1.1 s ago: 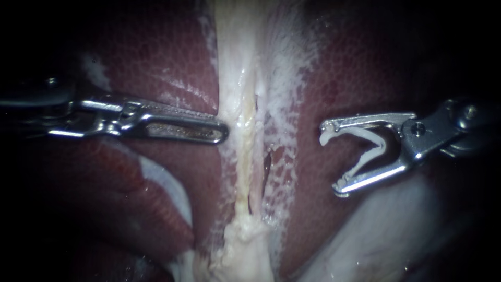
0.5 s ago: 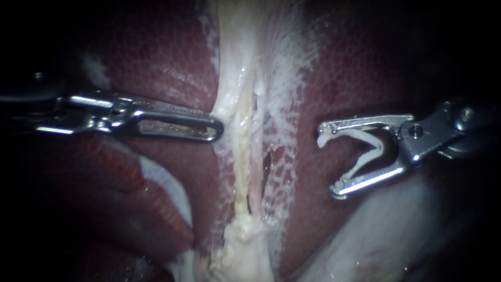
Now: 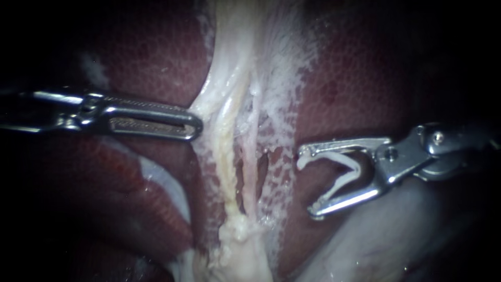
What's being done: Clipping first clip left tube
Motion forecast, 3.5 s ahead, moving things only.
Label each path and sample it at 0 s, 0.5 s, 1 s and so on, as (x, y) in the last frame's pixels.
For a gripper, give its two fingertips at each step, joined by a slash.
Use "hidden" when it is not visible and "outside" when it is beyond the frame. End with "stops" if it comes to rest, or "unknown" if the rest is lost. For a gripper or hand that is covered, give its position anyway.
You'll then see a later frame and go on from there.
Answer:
white surgical clip: (332, 175) (278, 210) (261, 211) (246, 219) (230, 226) (218, 233) (219, 234) (220, 220)
yellowish tube with white tissue: (225, 132) (222, 136) stops
left gripper: (202, 128)/(199, 121) (199, 139)/(196, 132) (197, 143)/(194, 136) (196, 142)/(193, 135) stops
right gripper: (299, 150)/(310, 215) (249, 188)/(259, 245) (235, 193)/(241, 246) (219, 201)/(226, 253) (203, 208)/(211, 259) (190, 215)/(200, 265) (193, 218)/(203, 265) (193, 214)/(198, 240)

